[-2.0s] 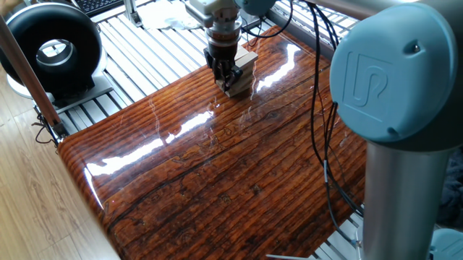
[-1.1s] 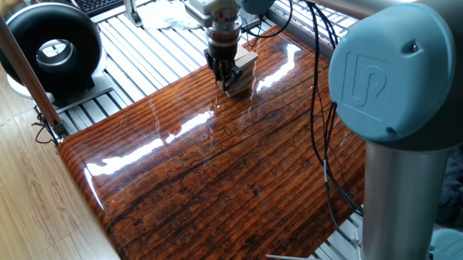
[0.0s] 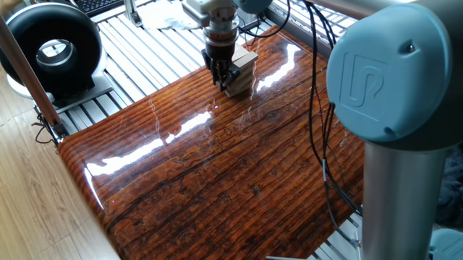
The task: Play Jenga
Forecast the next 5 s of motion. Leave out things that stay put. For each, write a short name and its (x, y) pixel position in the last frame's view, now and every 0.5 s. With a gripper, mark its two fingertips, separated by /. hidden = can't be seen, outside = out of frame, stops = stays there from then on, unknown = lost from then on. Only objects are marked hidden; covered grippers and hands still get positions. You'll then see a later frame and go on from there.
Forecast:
wooden Jenga block: (231, 82) (229, 82) (228, 83) (226, 83) (225, 83) (223, 83) (221, 84) (219, 84) (217, 85) stops
gripper: (223, 90)/(216, 84) (221, 90)/(214, 84) (219, 90)/(212, 84) (217, 91)/(210, 84) (216, 91)/(209, 85) (214, 92)/(207, 85) (211, 92)/(205, 86) (209, 92)/(203, 86) (208, 93)/(202, 87) stops

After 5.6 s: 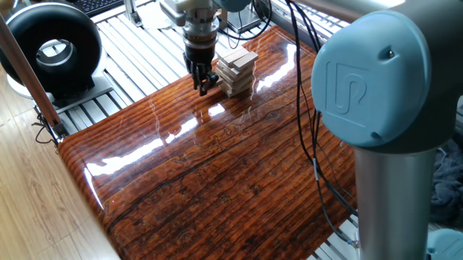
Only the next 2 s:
wooden Jenga block: (212, 86) (208, 87) (202, 92) stops
gripper: (202, 95)/(197, 89) (199, 96)/(193, 89) (187, 96)/(181, 86) (174, 88)/(174, 87) (167, 83)/(167, 83)

